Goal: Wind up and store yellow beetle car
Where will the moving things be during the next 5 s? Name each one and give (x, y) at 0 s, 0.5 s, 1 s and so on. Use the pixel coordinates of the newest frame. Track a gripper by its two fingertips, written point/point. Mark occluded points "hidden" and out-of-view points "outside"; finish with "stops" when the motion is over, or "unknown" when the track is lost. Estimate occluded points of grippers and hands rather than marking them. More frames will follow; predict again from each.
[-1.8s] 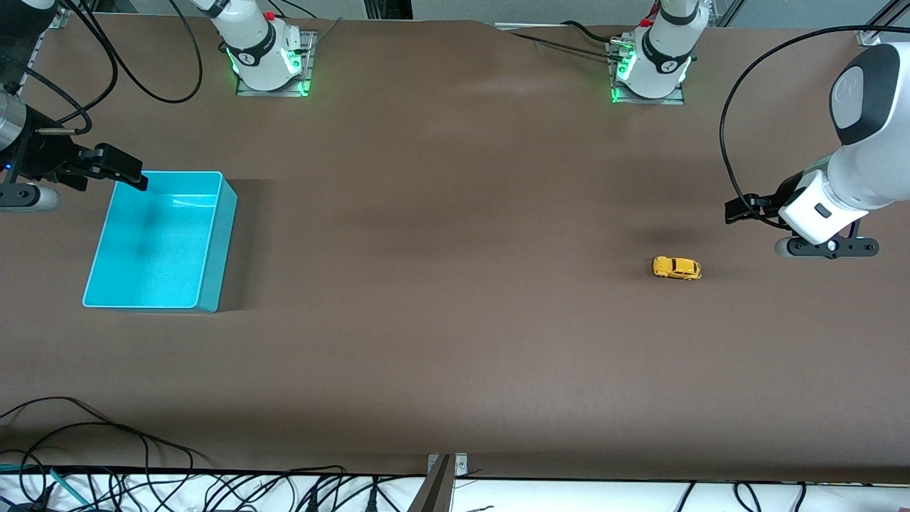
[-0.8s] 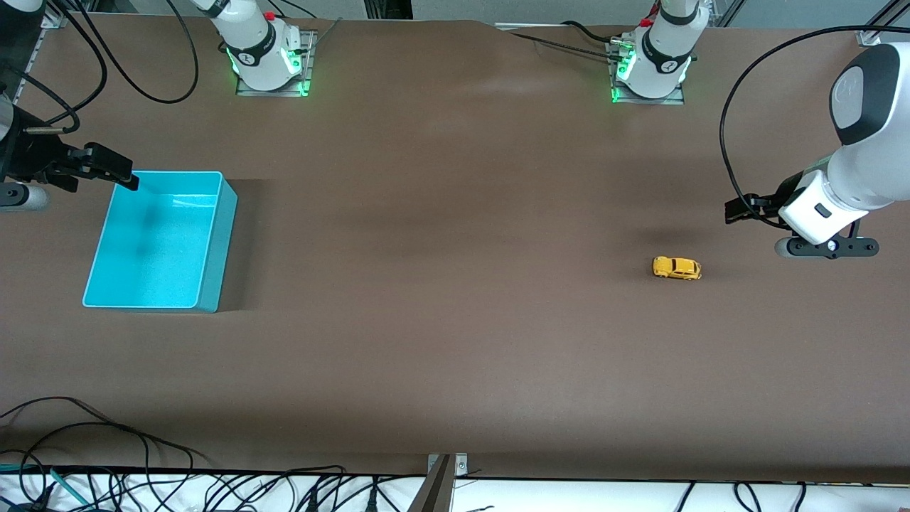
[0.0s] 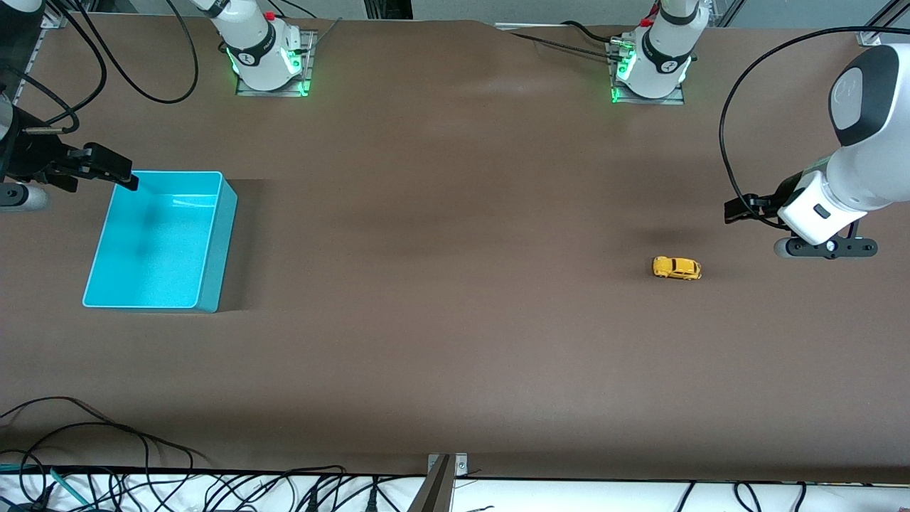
yellow beetle toy car: (677, 267) (677, 267) (677, 267) (677, 267) (677, 267) (673, 268) (657, 271) (631, 268) (660, 269) (686, 271) (644, 266)
robot's left gripper: (728, 218)/(776, 218) (718, 227)/(762, 221) (703, 261)/(735, 237) (684, 284)/(697, 250) (681, 287)/(683, 254) (678, 280)/(679, 261) (656, 281)/(657, 264) (630, 276)/(630, 259) (665, 278)/(664, 261) (691, 280)/(692, 263) (709, 281)/(710, 264)
robot's right gripper: (78, 187)/(134, 185) (78, 187)/(134, 185) (76, 186)/(131, 185) (57, 186)/(111, 184) (55, 187)/(109, 184) (74, 190)/(125, 185) (82, 191)/(132, 185) stops

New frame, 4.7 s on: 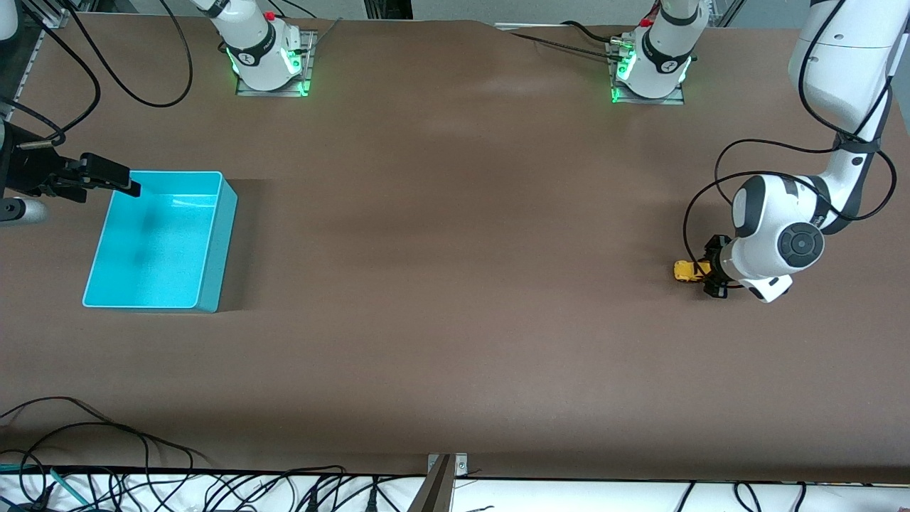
yellow beetle toy car: (697, 272) (608, 261) (519, 251) (430, 240) (340, 230) (260, 220) stops
robot's left gripper: (699, 280)/(699, 263) (712, 281)/(713, 264) (712, 283)/(713, 262) (714, 290)/(715, 254) (714, 290)/(715, 254) (698, 295)/(703, 260) stops
robot's right gripper: (87, 197)/(137, 191) (86, 197)/(136, 191) (85, 197)/(135, 191) (85, 197)/(135, 191) (84, 197)/(134, 191) (84, 197)/(134, 191) (85, 197)/(134, 192) (95, 208)/(143, 203) (129, 226)/(176, 218) (189, 232)/(232, 216) (221, 237)/(247, 204)

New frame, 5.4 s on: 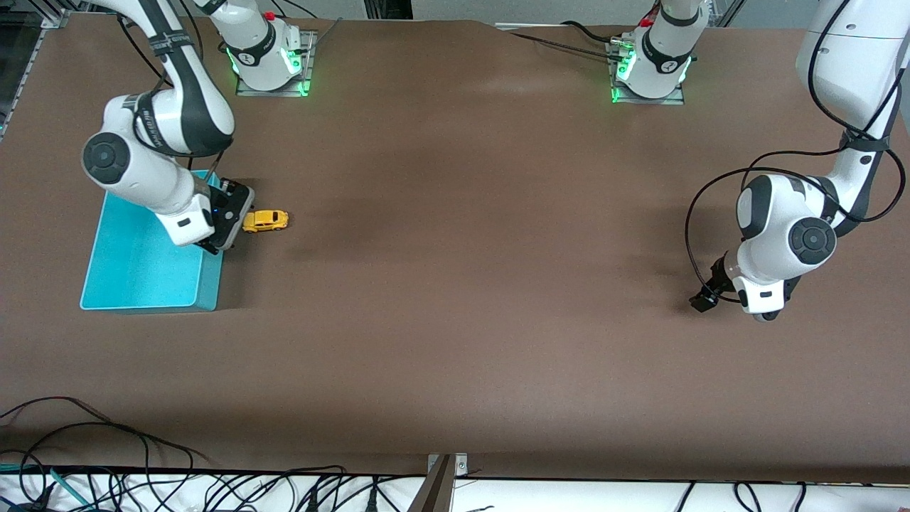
yellow beetle toy car: (266, 220) (266, 220) (266, 220) (266, 221) (263, 223) (256, 223) (238, 210) (215, 198) (188, 208) (161, 217) (165, 219)
robot's left gripper: (692, 301)/(712, 271) (691, 302)/(711, 273) (689, 298)/(714, 273) (690, 296)/(718, 274) (690, 296)/(718, 273) (690, 296)/(719, 273) (691, 296)/(719, 274) (691, 297)/(719, 274) (692, 293)/(722, 273) (694, 292)/(725, 272) (698, 280)/(735, 266)
robot's right gripper: (230, 244)/(248, 209) (250, 242)/(264, 208) (266, 237)/(276, 205) (264, 237)/(273, 205) (266, 232)/(270, 215) (258, 231)/(262, 216) (240, 216)/(245, 199) (213, 205)/(216, 186) (158, 214)/(160, 196) (165, 226)/(165, 208) (170, 223)/(170, 203)

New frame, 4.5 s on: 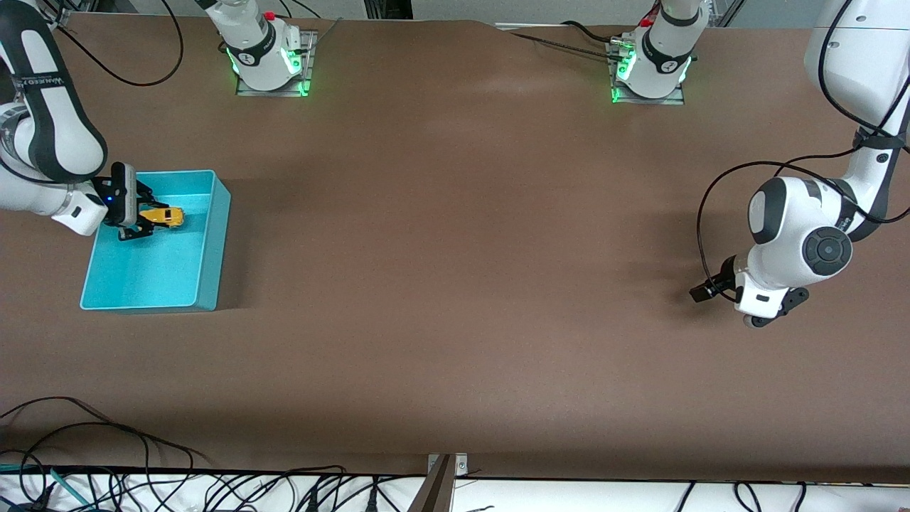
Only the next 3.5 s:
robot's left gripper: (694, 292)/(725, 272) (698, 279)/(735, 266) (714, 252)/(757, 244) (729, 223)/(776, 221) stops
robot's right gripper: (165, 226)/(165, 208) (170, 223)/(170, 203) (158, 231)/(159, 195) (137, 225)/(145, 185) (129, 217)/(156, 178) (137, 196)/(180, 170) (117, 159)/(171, 146) (78, 136)/(139, 128)

